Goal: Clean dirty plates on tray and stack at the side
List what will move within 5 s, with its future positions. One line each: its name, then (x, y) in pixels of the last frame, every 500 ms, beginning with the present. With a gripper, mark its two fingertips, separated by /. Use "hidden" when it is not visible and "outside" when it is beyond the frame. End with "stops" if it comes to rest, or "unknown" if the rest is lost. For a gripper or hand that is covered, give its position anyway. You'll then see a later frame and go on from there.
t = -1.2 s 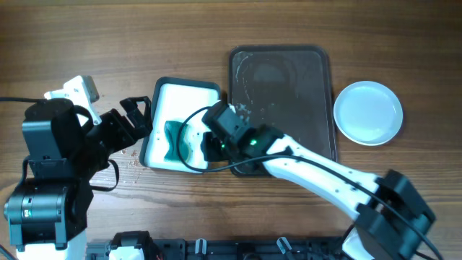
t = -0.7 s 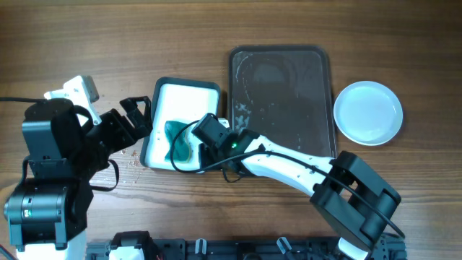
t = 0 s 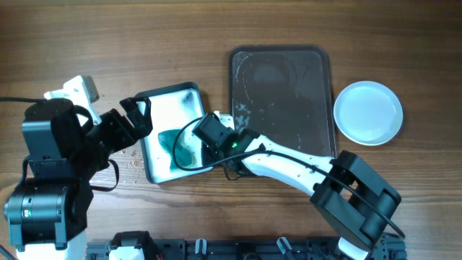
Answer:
dark tub of soapy water: (174, 133) (184, 121) stops
green sponge: (175, 149) (182, 136) stops
robot's left gripper: (111, 116)/(148, 100) (111, 116)/(148, 100) (111, 116)/(148, 100) (111, 116)/(148, 100) (111, 116)/(148, 100) (111, 116)/(148, 100) (111, 116)/(148, 100) (102, 125)/(140, 109) (128, 131)/(167, 136) (144, 137)/(179, 144) (144, 137)/(179, 144)
robot's right gripper: (213, 154)/(213, 154) (215, 152)/(215, 152) (209, 146)/(230, 143) (265, 142)/(303, 127) (316, 117)/(355, 112) (323, 135)/(357, 132) stops

